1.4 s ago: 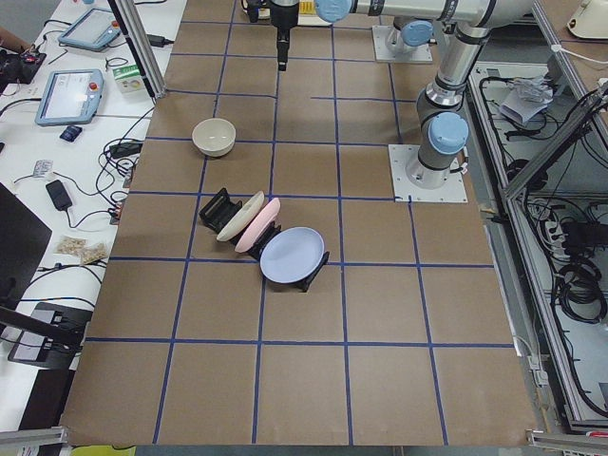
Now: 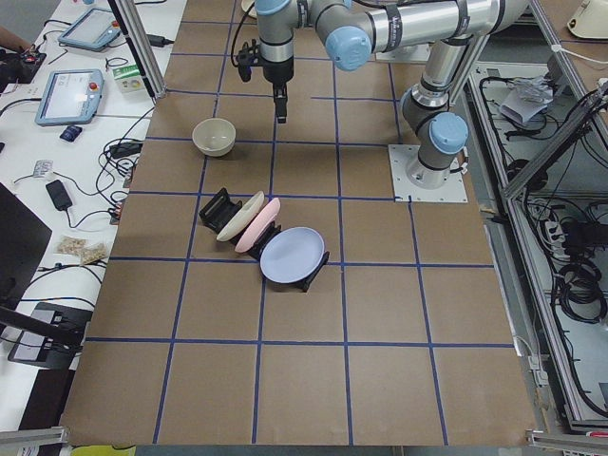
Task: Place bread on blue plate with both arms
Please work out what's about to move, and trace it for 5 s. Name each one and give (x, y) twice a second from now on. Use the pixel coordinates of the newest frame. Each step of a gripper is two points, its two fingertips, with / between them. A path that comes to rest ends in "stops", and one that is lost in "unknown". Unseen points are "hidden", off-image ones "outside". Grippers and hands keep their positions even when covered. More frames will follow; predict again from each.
blue plate: (292, 255) (292, 255) (292, 255) (292, 255) (293, 253) (294, 251) (295, 253) (297, 256) (307, 225) (313, 183) (290, 127)
right gripper: (281, 123)/(281, 119) (291, 174)/(288, 169) (300, 226)/(296, 220) (309, 277)/(303, 271) (308, 278)/(303, 273) (306, 276)/(303, 273) (308, 278)/(305, 274) (309, 279)/(307, 275) (318, 247)/(315, 243) (322, 205)/(319, 201) (290, 150)/(289, 147)

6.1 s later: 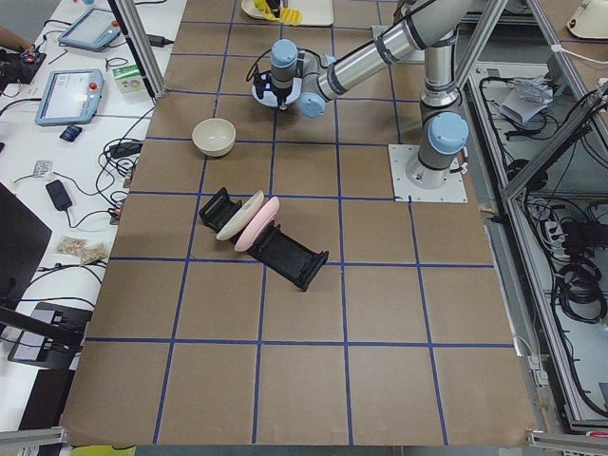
yellow ridged bread: (284, 15) (283, 40) (282, 64) (286, 77) (288, 85) (288, 88) stops
right gripper: (282, 109)/(282, 106) (279, 111)/(279, 107) (276, 113)/(276, 108) (280, 102)/(280, 97) (283, 91)/(283, 87) (284, 87)/(284, 82) (285, 83)/(285, 78) stops
left gripper: (275, 17)/(278, 12) (274, 42)/(276, 37) (272, 66)/(274, 61) (277, 80)/(278, 75) (280, 88)/(281, 82) (280, 92)/(281, 85) (280, 96)/(280, 88) (282, 88)/(282, 81) (284, 79)/(284, 73) stops

